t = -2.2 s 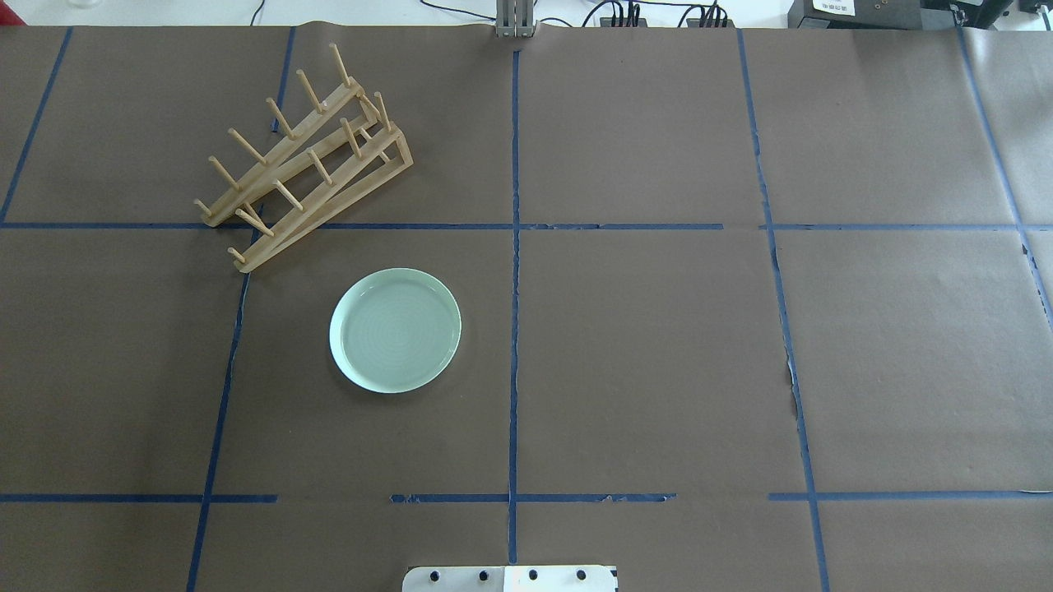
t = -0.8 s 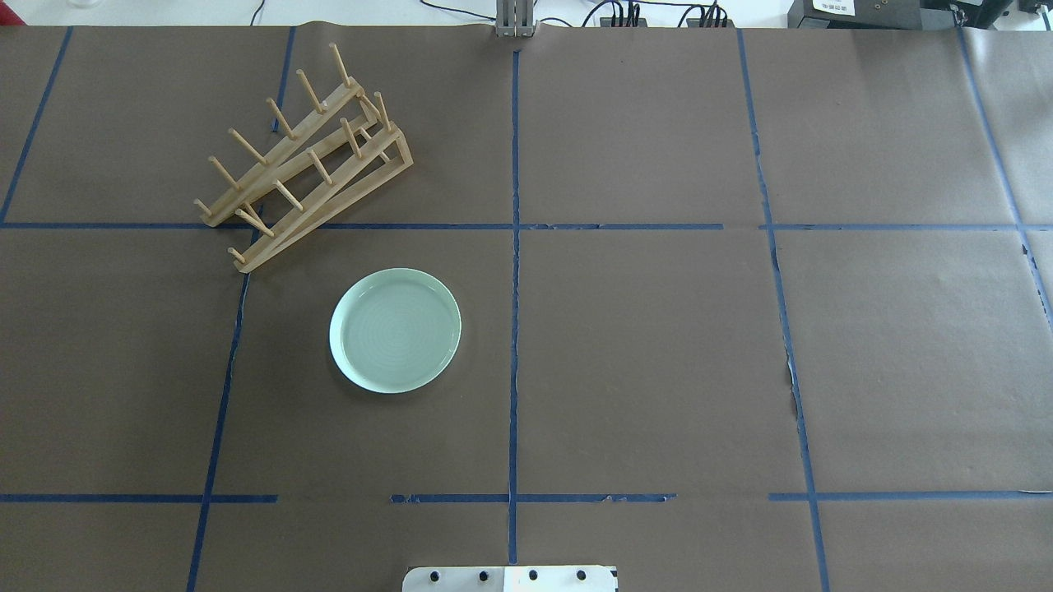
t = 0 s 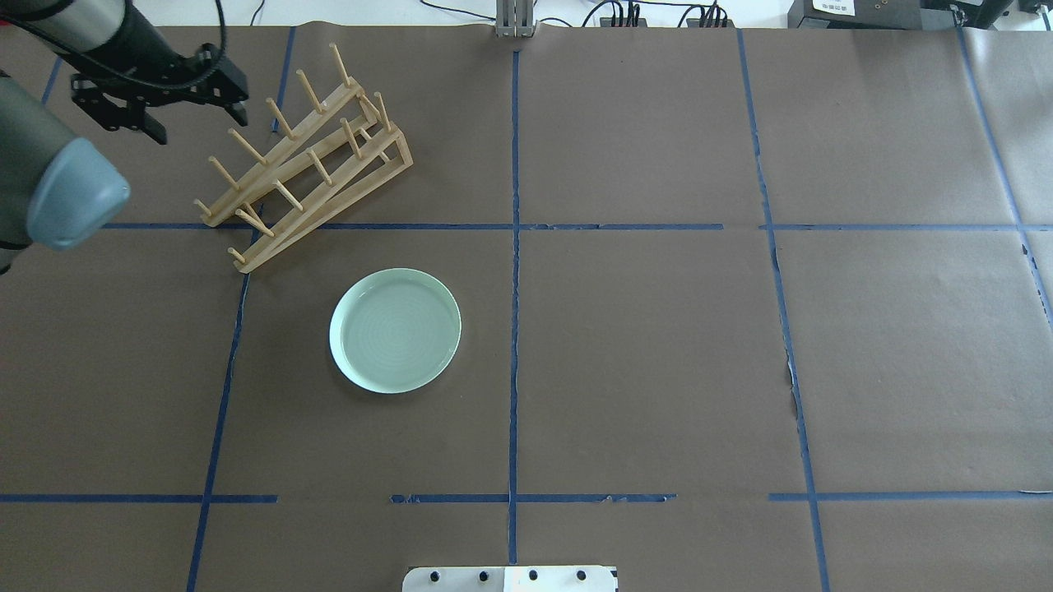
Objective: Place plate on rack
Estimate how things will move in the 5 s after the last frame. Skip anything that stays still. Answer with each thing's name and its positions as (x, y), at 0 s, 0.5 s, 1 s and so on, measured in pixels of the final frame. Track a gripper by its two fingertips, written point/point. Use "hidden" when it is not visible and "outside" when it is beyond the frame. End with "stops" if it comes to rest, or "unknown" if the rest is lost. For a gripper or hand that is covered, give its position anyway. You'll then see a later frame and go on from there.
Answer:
pale green plate: (395, 331) (395, 331) (395, 331) (395, 331) (394, 331) (392, 331) (394, 321) (399, 295) (401, 180) (380, 71) (360, 52)
robot's left gripper: (171, 139)/(246, 123) (354, 214)/(420, 193) (420, 290)/(476, 271) (440, 306)/(464, 298) (435, 308)/(458, 301) (438, 308)/(450, 304) (441, 305)/(443, 304) (455, 269)/(456, 268) (452, 117)/(453, 116) outside outside

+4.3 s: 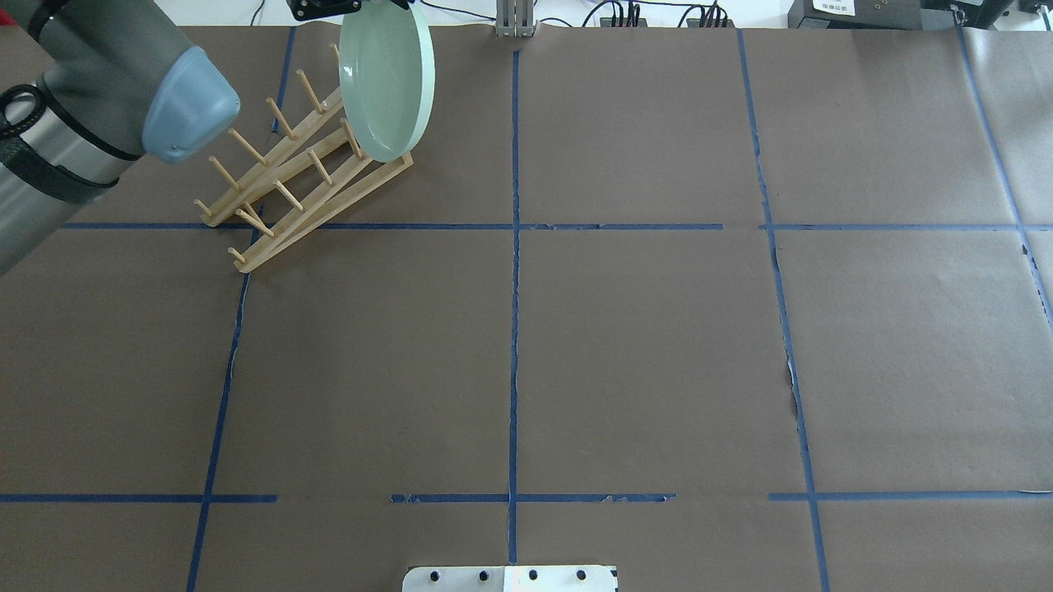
pale green plate: (387, 77) (367, 59) (347, 40) (327, 22) (327, 47) (327, 72) (344, 82) stops
robot's left gripper: outside outside outside outside outside (312, 25)/(312, 24) (309, 46)/(314, 22) (283, 80)/(307, 26) (171, 132)/(222, 102) outside/(44, 178) outside

